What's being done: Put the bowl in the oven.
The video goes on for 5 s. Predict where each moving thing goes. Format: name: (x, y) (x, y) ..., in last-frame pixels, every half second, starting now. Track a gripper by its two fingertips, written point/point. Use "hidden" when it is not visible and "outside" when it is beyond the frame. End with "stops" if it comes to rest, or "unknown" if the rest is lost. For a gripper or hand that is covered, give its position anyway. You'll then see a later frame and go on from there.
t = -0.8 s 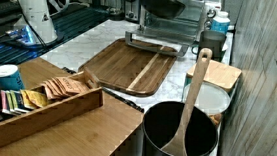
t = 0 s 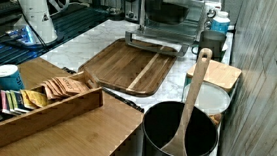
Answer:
black bowl: (167, 12) (165, 17) (163, 22) (169, 21) (176, 20) (178, 21) stops
robot gripper: outside outside (158, 23)/(160, 20) (164, 24)/(166, 21) (169, 25)/(171, 22) (169, 28)/(172, 23) (167, 28)/(172, 20) (165, 26)/(175, 12) (164, 24)/(176, 13) stops

